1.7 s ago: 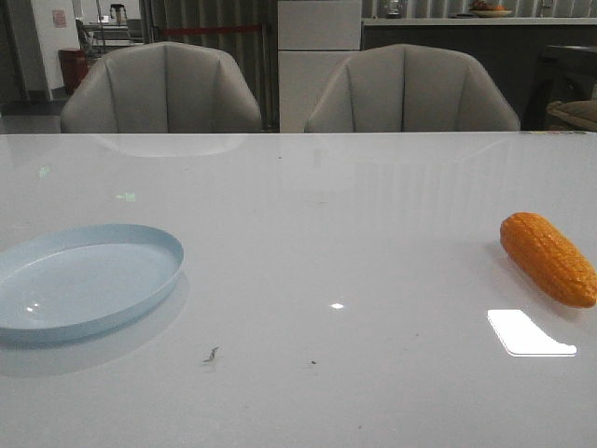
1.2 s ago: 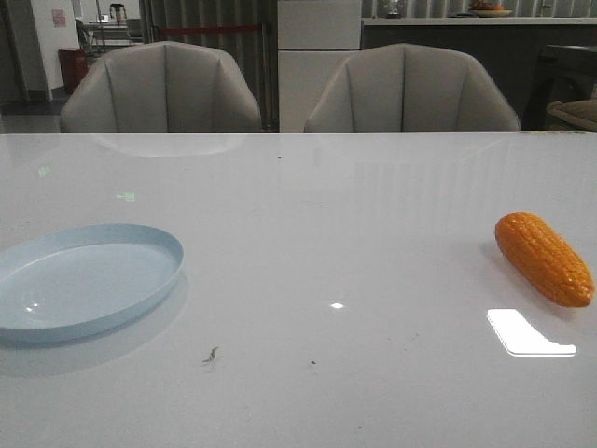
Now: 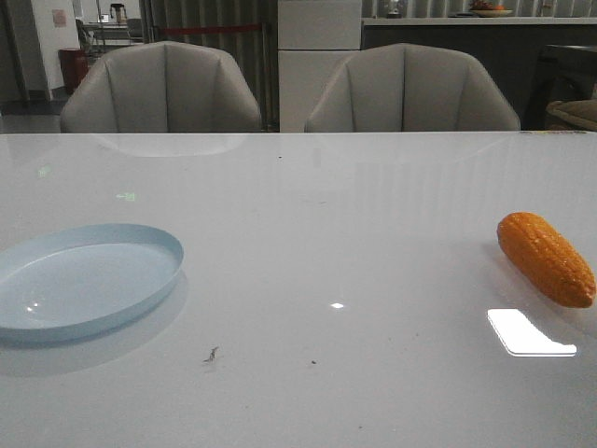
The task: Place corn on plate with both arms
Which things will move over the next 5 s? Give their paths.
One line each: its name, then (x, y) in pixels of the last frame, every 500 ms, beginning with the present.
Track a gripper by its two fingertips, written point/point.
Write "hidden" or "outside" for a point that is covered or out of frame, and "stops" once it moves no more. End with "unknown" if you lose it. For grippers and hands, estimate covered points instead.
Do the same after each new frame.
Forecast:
light blue plate: (75, 281) (75, 281) (75, 281) (75, 281) (72, 280) (80, 276) (136, 206) (245, 218) (314, 261) (311, 278) (311, 278)
robot's left gripper: outside outside outside outside outside outside (46, 208)/(58, 203) (193, 184)/(203, 179) (224, 246)/(239, 241) (223, 206)/(249, 199) (99, 22)/(125, 18)

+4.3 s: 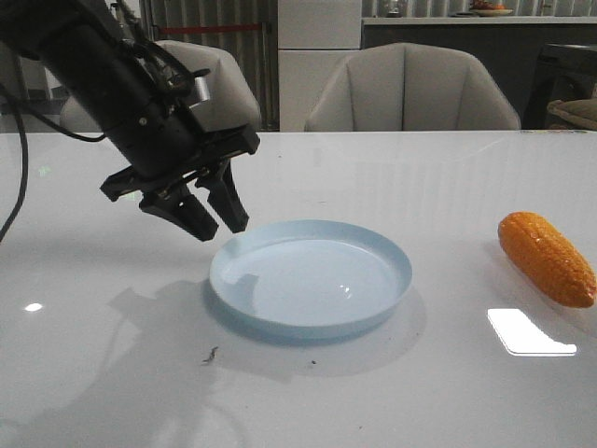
orange corn cob: (547, 259) (547, 259) (547, 259) (547, 259) (541, 252) (515, 216) (488, 180) (428, 190) (348, 227) (309, 249) (306, 257)
robot's left gripper: (218, 238)/(244, 231) (164, 96)/(188, 91) outside outside outside outside stops
robot's right gripper: outside outside outside outside (541, 172)/outside (521, 262)/(585, 268) (501, 242)/(544, 242) (344, 104)/(379, 98) (287, 233)/(320, 221) (277, 260)/(322, 244) (235, 97)/(284, 92)

